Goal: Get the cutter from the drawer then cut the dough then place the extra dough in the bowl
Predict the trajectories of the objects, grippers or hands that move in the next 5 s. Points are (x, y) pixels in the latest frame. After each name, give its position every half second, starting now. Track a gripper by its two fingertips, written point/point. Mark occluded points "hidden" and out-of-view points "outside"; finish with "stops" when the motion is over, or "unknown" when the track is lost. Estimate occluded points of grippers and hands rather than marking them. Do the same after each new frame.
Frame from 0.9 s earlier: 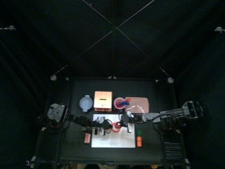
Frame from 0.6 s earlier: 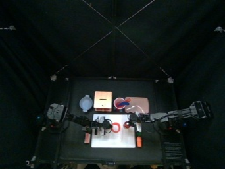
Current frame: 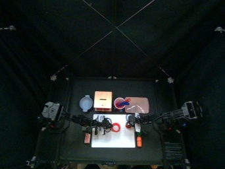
red dough ring: (116, 127) (114, 127) (111, 126) (111, 126) (111, 126) (110, 126) (109, 117) (94, 103) (87, 102) stops
robot's left gripper: (113, 122)/(113, 127) (112, 121)/(112, 126) (110, 119)/(110, 124) (112, 118)/(112, 126) (112, 118)/(112, 125) (111, 120)/(110, 124) (108, 110)/(108, 115) (90, 96)/(91, 100) (85, 98)/(88, 103) (84, 99)/(89, 101) (84, 100)/(89, 101)
robot's right gripper: (127, 126)/(127, 124) (126, 128)/(125, 121) (125, 126)/(125, 119) (123, 126)/(124, 119) (124, 126)/(124, 119) (124, 126)/(124, 119) (124, 125)/(124, 118) stops

